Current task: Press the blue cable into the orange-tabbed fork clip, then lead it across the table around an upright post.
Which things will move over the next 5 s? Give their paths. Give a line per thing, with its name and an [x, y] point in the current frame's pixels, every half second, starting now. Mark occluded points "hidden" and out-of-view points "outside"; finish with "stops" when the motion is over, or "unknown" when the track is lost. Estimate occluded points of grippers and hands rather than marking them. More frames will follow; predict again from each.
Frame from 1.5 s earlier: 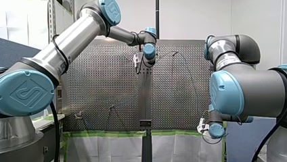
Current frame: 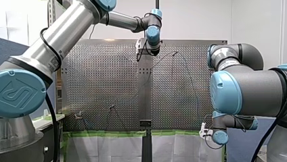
robot's left gripper: [156, 52] [162, 47] [170, 48] [174, 49] [171, 49] [168, 50] [167, 50] [167, 51] [165, 44] [161, 34] [156, 24]

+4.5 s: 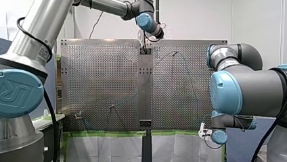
robot's left gripper: [161, 34] [156, 24] [155, 25] [155, 38] [153, 46] [148, 57] [141, 69] [132, 78] [123, 85] [120, 92] [120, 91]

